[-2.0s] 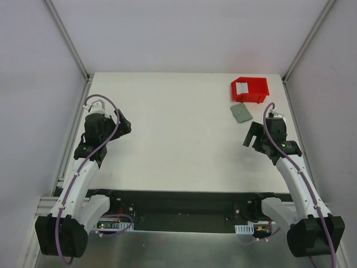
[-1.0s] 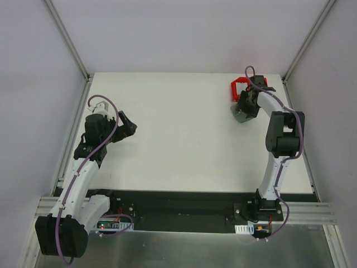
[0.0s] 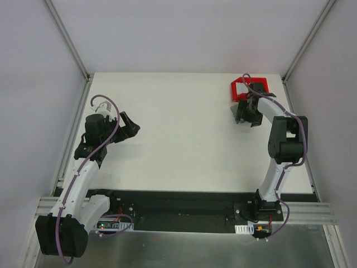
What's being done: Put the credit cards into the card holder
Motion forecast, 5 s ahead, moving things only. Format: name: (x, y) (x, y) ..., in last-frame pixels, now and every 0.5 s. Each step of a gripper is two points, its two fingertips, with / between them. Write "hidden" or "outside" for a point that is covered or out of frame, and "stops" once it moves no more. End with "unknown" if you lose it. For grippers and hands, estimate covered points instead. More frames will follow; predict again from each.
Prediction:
green card holder: (241, 113) (241, 113) (233, 123) (220, 135) (208, 147) (206, 149) (203, 146) (197, 147) (195, 151) (194, 153) (191, 157)
robot's left gripper: (124, 131)/(139, 126) (124, 131)/(140, 126) (126, 132)/(141, 127) (130, 132)/(144, 128) (155, 123)/(169, 122) (188, 118)/(198, 119) (199, 132)/(206, 134) (194, 141)/(199, 142) (191, 145)/(193, 145) (192, 146)/(192, 146) (188, 152)/(188, 152)
robot's right gripper: (239, 122)/(252, 125) (238, 108)/(252, 112) (233, 120)/(245, 120) (205, 142)/(216, 134) (212, 150)/(224, 153) (208, 152)/(218, 157) (205, 148)/(215, 152) (201, 146)/(210, 150) (199, 145)/(206, 148) (198, 144)/(205, 147) (205, 150)/(214, 151)

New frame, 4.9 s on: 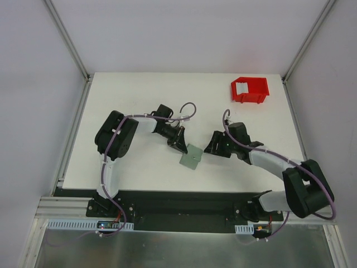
green card holder: (191, 157) (189, 158) (188, 158) (182, 160) (180, 161) (179, 161) (179, 162) (178, 163) (178, 165) (176, 165) (175, 165)
robot's left gripper: (188, 152)/(188, 152) (187, 151)/(187, 151) (187, 153)/(187, 153) (185, 153)/(185, 153) (185, 152)/(185, 152) (184, 152)/(184, 152) (184, 153)/(184, 153) (182, 155)/(182, 155) (181, 155)/(181, 155) (176, 156)/(176, 156) (174, 155)/(175, 155)
robot's right gripper: (205, 151)/(213, 153) (198, 160)/(203, 158) (191, 159)/(196, 157) (186, 164)/(189, 163) (180, 164)/(185, 163) (179, 165)/(179, 165) (174, 171)/(174, 171) (177, 179)/(179, 177) (184, 187)/(187, 184) (178, 163)/(182, 162) (175, 177)/(177, 176)

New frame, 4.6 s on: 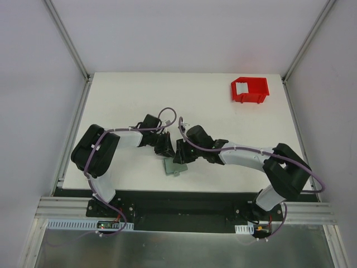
red bin with white cards: (250, 90) (250, 90) (250, 90) (250, 90) (250, 90) (250, 90) (250, 90) (250, 90) (249, 94) (239, 105) (221, 115)
robot's left gripper: (175, 156)/(175, 156) (174, 155)/(174, 155) (167, 156)/(170, 156) (166, 160)/(167, 160) (159, 161)/(164, 160) (156, 154)/(168, 152) (155, 151)/(168, 150) (153, 152)/(167, 150) stops
robot's right gripper: (174, 161)/(178, 160) (178, 179)/(180, 178) (180, 175)/(182, 175) (182, 168)/(184, 167) (194, 144)/(204, 142) (235, 95)/(249, 101) (255, 88)/(266, 98) (255, 89)/(266, 99) (252, 98)/(261, 106) (243, 111)/(252, 119) (224, 121)/(234, 128)

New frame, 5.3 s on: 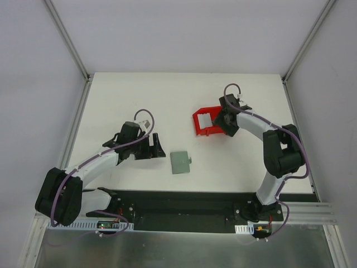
green card holder: (180, 162) (180, 162) (180, 162) (180, 162) (180, 162) (184, 160) (191, 157) (198, 154) (186, 161) (186, 163) (194, 164)
robot's left gripper: (152, 156)/(165, 155) (151, 158)/(165, 156) (147, 150)/(162, 149) (148, 150)/(162, 146) (149, 152)/(164, 150) (151, 154)/(165, 151) (152, 156)/(167, 154) (149, 154)/(164, 153) (150, 161)/(165, 158) (157, 164)/(170, 161) (162, 163)/(173, 159)
robot's right gripper: (216, 126)/(226, 133) (213, 123)/(226, 131) (203, 125)/(215, 128) (186, 158)/(196, 157) (188, 158)/(193, 157) (191, 160)/(192, 160) (192, 157)/(192, 157) (193, 146)/(193, 146) (185, 153)/(185, 153) (189, 155)/(189, 155) (202, 164)/(202, 164)

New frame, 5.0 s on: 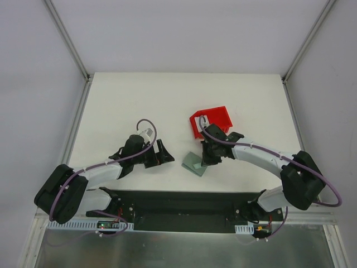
green card holder: (195, 164) (197, 164) (182, 156) (185, 160) (188, 163) (188, 163) (188, 163) (190, 163) (192, 162) (193, 163) (194, 164)
robot's left gripper: (162, 163)/(174, 159) (165, 163)/(178, 160) (155, 160)/(170, 157) (157, 159)/(172, 158) (167, 156)/(180, 157) (168, 155)/(180, 154) (175, 157)/(183, 156) (178, 154)/(182, 154) (182, 155)/(184, 155) (185, 156)/(186, 156) (189, 158)/(189, 158)
robot's right gripper: (203, 165)/(203, 165) (196, 157)/(196, 157) (192, 152)/(192, 152) (208, 175)/(208, 175) (208, 174)/(208, 174) (209, 174)/(209, 174) (208, 173)/(208, 173) (207, 172)/(207, 172) stops

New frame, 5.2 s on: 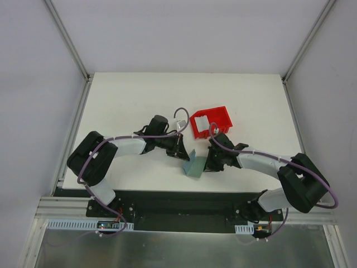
green card holder: (195, 165) (195, 166) (196, 166) (196, 166) (196, 166) (196, 167) (196, 168) (195, 168) (195, 168) (194, 168) (185, 165)
robot's left gripper: (190, 159)/(190, 159) (193, 161)/(193, 161) (193, 162)/(194, 162) (193, 162)/(194, 163) (193, 163)/(194, 163) (194, 163)/(194, 163) (195, 165)/(195, 165) (195, 165)/(195, 165) (195, 166)/(196, 166) (195, 166)/(195, 166) (186, 162)/(186, 162)
robot's right gripper: (204, 170)/(204, 170) (204, 170)/(204, 170) (204, 170)/(204, 170) (204, 170)/(204, 170) (204, 170)/(204, 170) (204, 170)/(204, 170) (204, 170)/(204, 170) (204, 170)/(204, 170) (204, 170)/(204, 170) (205, 170)/(205, 170) (211, 164)/(215, 164)

